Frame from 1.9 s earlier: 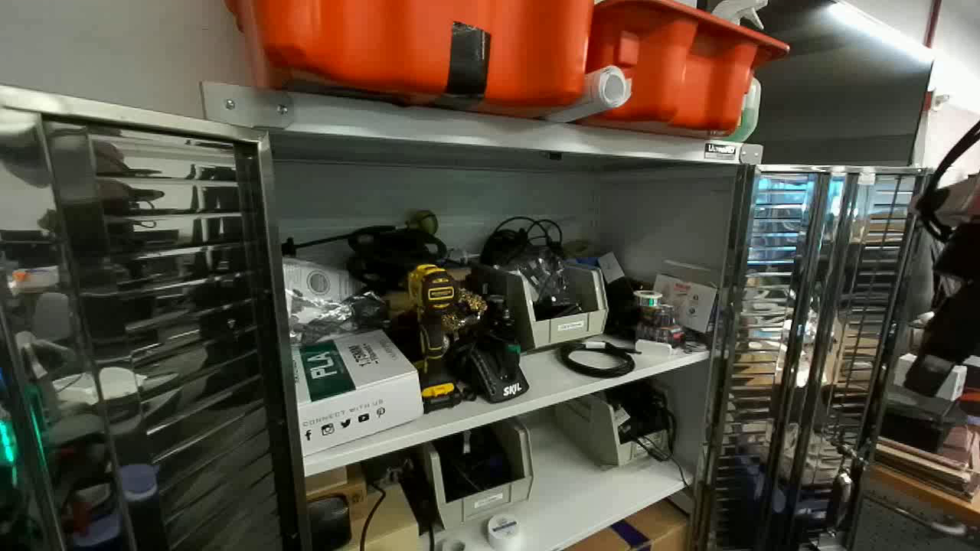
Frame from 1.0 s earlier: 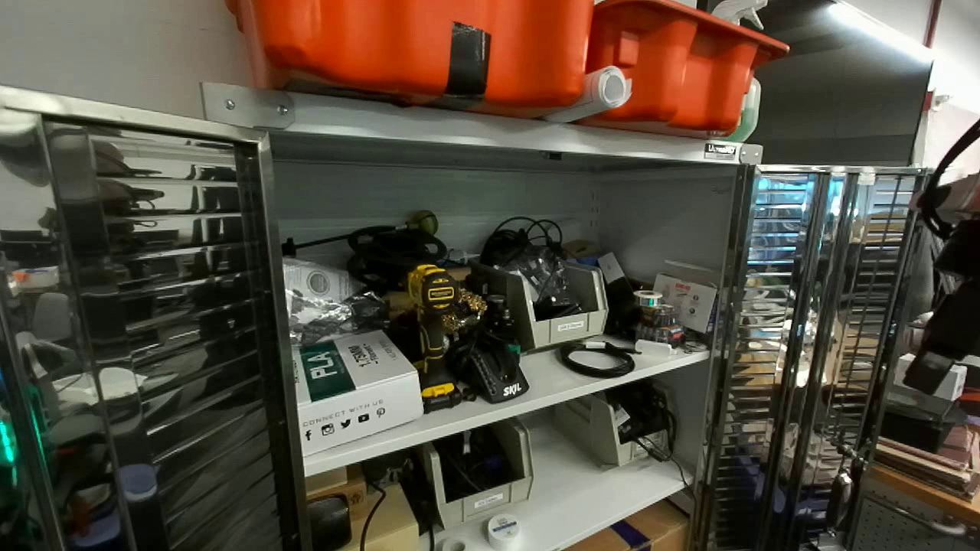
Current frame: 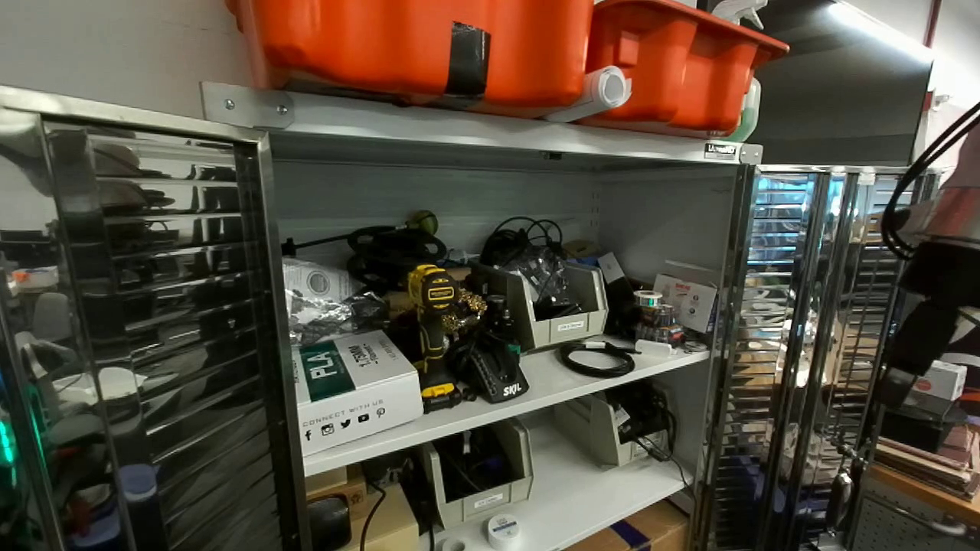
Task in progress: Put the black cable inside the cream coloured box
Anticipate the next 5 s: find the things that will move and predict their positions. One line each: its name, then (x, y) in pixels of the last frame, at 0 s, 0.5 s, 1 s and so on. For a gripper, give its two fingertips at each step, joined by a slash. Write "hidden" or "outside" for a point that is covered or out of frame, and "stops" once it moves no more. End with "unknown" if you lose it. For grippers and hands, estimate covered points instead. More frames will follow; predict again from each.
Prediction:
gripper: (890, 395)/(885, 405) (833, 382)/(820, 392) (771, 366)/(744, 371) (703, 354)/(671, 354) (674, 345)/(637, 343) (659, 344)/(619, 338) (659, 358)/(616, 354) (661, 374)/(619, 372) (651, 375)/(611, 373) (642, 376)/(624, 376) (640, 375)/(635, 375)

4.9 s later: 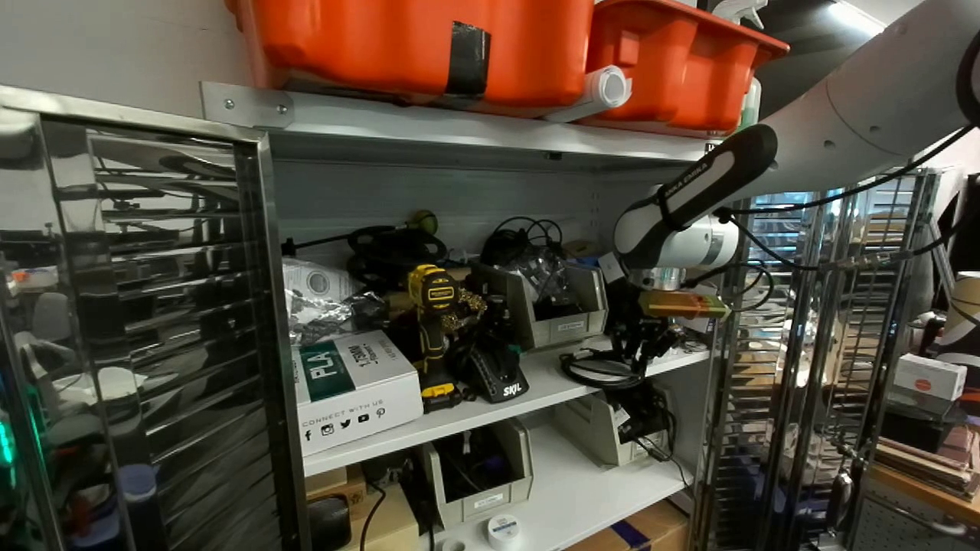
coiled black cable: (602, 369) (608, 353) (614, 318) (591, 304) (567, 280) (560, 274) (558, 271) (551, 270) (547, 278) (550, 289) (552, 293)
gripper: (641, 376)/(635, 376) (645, 354)/(640, 354) (654, 320)/(649, 321) (624, 308)/(619, 308) (599, 288)/(595, 288) (598, 276)/(593, 276) (594, 277)/(590, 276) (587, 279)/(582, 278) (577, 296)/(573, 295) (583, 284)/(574, 284) (590, 275)/(560, 275)

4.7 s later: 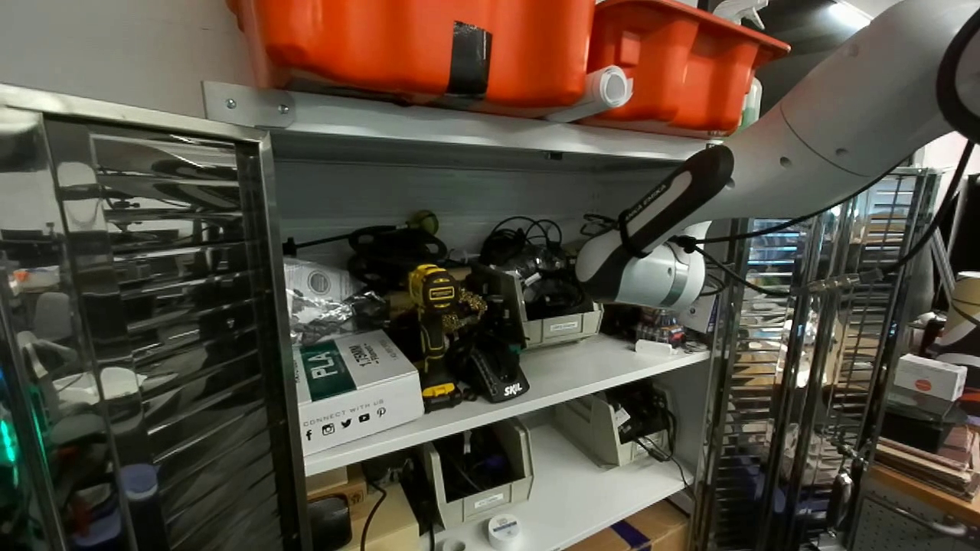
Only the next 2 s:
gripper: (585, 280)/(569, 280) (590, 275)/(555, 275) (593, 285)/(557, 284) (630, 310)/(593, 313) (696, 359)/(662, 358)

